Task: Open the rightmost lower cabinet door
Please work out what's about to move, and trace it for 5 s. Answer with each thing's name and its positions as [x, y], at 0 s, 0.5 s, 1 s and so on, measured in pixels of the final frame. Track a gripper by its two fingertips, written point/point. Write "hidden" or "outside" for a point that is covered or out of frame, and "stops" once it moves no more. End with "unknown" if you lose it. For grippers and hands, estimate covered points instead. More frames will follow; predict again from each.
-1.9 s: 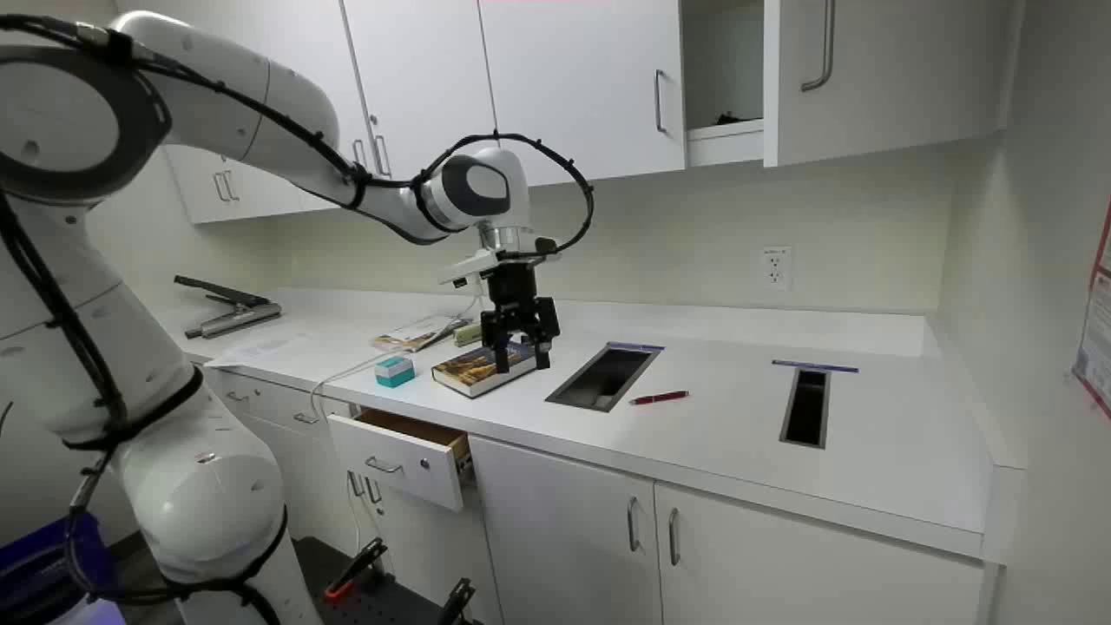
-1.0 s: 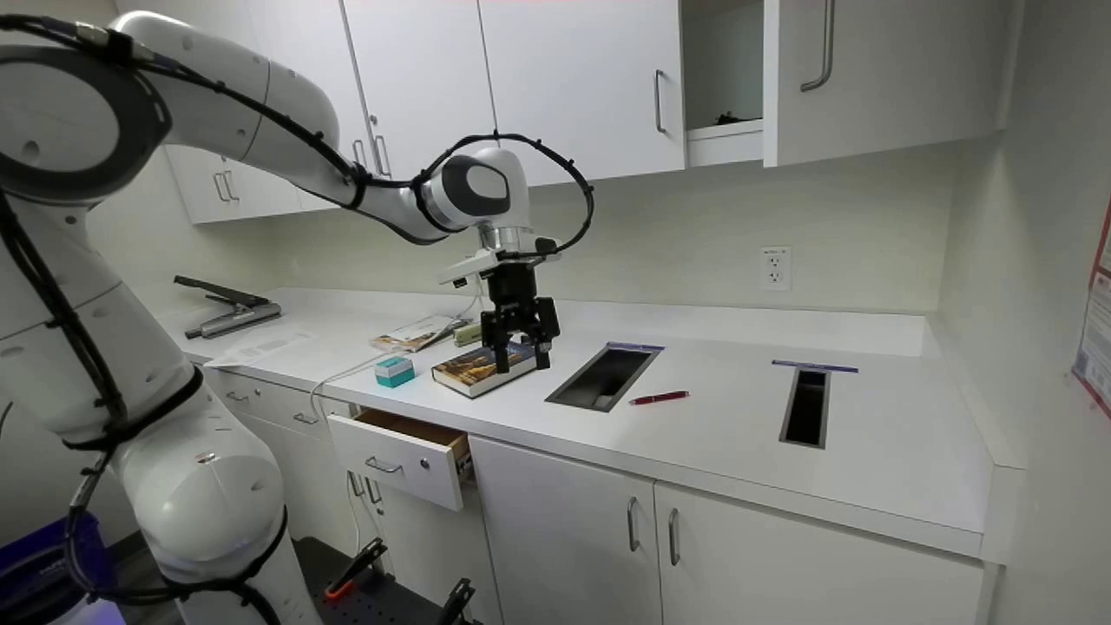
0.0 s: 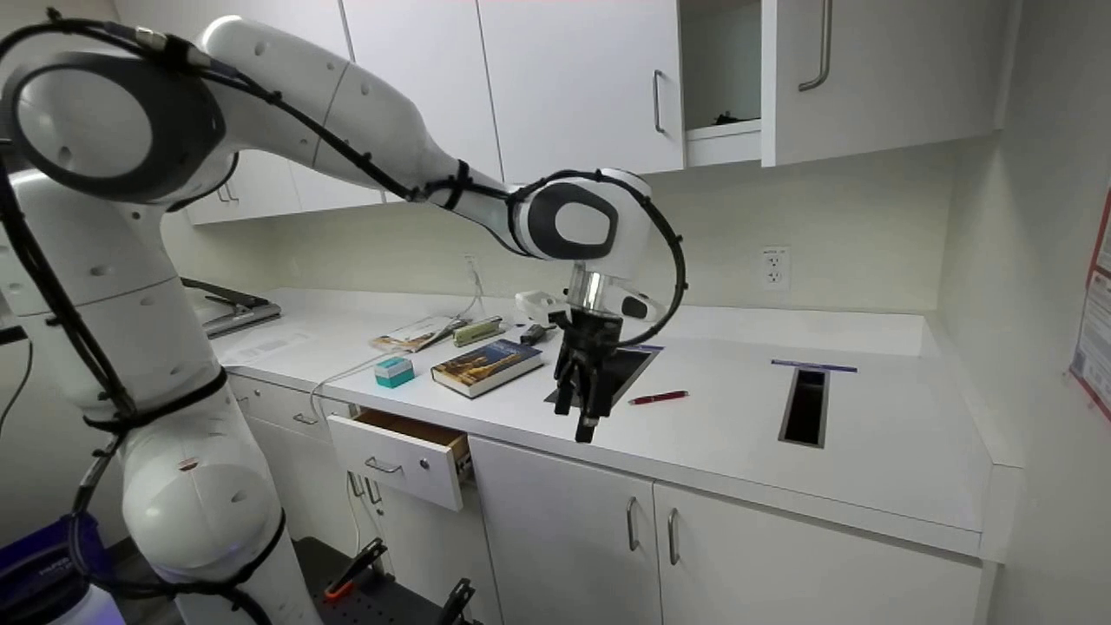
gripper: [585, 442]/[563, 416] [580, 469]/[569, 435] [584, 492]/[593, 449] [575, 499]/[603, 458] [572, 493]/[604, 455] [588, 500]/[634, 472] [568, 499]/[619, 480] [598, 500]/[652, 491] [622, 515]/[676, 523] stops

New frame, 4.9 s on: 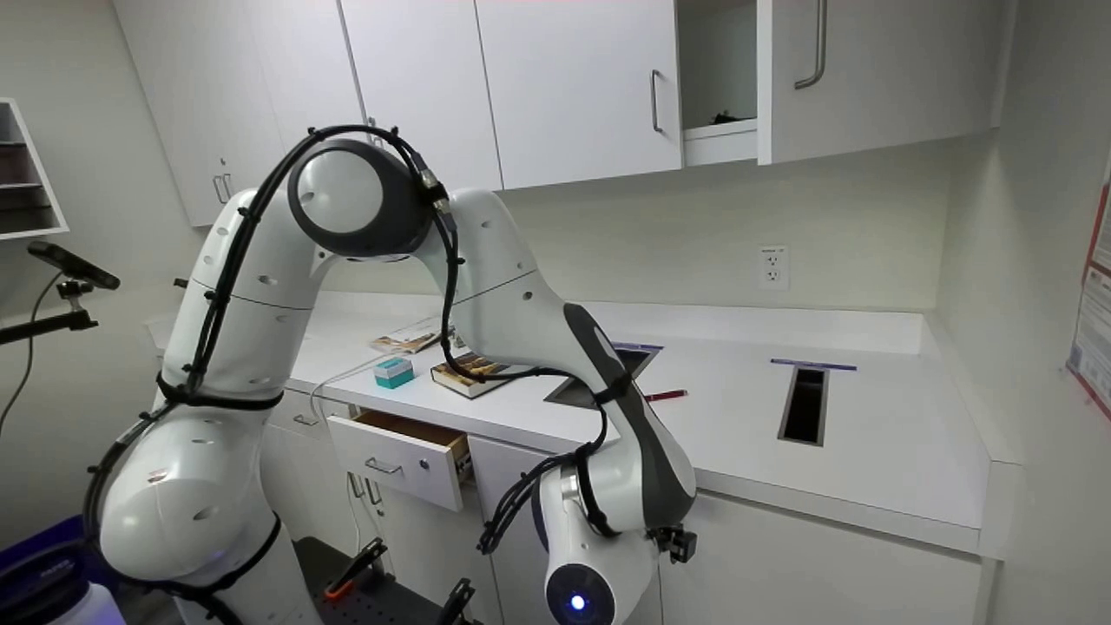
white cabinet door: [805, 571] [805, 571] [805, 571] [805, 571] [806, 572] [816, 577] [842, 589] [880, 596] [904, 600] stops
gripper: [625, 517]/[677, 532] [638, 521]/[689, 533] [654, 527]/[704, 542] [669, 533]/[694, 542] [672, 534]/[676, 535] [668, 552]/[673, 553] [665, 609]/[670, 610] outside outside outside outside

